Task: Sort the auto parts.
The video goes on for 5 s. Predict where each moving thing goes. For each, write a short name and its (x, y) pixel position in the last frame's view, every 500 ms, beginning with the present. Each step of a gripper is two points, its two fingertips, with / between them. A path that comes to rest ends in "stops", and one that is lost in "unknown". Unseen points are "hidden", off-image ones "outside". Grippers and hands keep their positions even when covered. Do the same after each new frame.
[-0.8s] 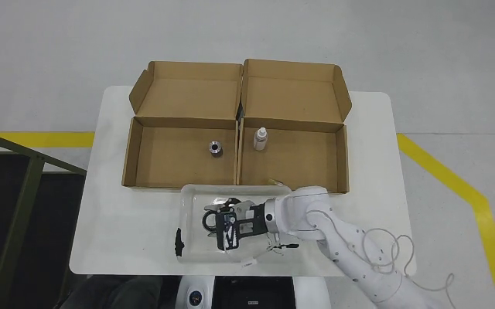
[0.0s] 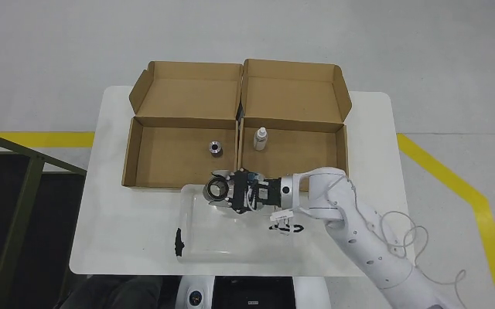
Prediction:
black cylindrical sleeve: (218, 188) (215, 176) (212, 163) (210, 156) (211, 159) (212, 163) (212, 166) stops
robot's right gripper: (210, 202)/(213, 177) (207, 185)/(212, 161) (202, 171)/(207, 148) (204, 167)/(209, 146) (207, 169)/(211, 149) (208, 173)/(211, 154) (207, 177)/(210, 158) (208, 177)/(211, 158) (206, 178)/(208, 155) (198, 171)/(201, 145) (199, 166)/(204, 138)

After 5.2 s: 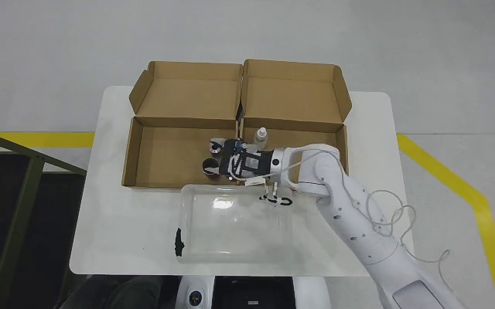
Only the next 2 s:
robot's right gripper: (207, 170)/(213, 142) (236, 189)/(249, 147) (276, 182)/(307, 140) (301, 188)/(344, 149) (319, 189)/(369, 157)

